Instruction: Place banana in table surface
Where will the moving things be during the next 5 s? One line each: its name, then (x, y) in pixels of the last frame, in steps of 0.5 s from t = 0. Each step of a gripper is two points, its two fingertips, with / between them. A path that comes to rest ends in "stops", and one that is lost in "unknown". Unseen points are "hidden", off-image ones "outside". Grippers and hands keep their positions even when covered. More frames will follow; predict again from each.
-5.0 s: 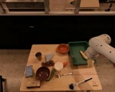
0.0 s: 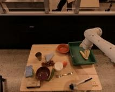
robot's right gripper: (85, 57)/(80, 46) (85, 56)/(80, 46) (86, 56)/(81, 46) (86, 56)/(80, 46) (85, 56)/(79, 47) (85, 56)/(79, 47) (84, 57)/(78, 48) (85, 58)/(79, 49) (84, 58)/(79, 49) (84, 59)/(78, 50) (83, 58)/(78, 50)

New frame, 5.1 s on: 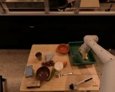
yellow banana: (84, 55) (84, 55) (84, 54) (84, 54) (84, 54) (84, 53) (85, 53) (85, 52) (85, 52) stops
robot's right gripper: (83, 59)/(78, 50) (84, 60)/(81, 51) (85, 60)/(84, 51) (84, 60)/(83, 51) (84, 58)/(83, 53) (83, 55)/(83, 53) (83, 54)/(83, 53) (84, 52)/(84, 51) (84, 52)/(83, 51) (83, 52)/(83, 50) (82, 50)/(82, 50)

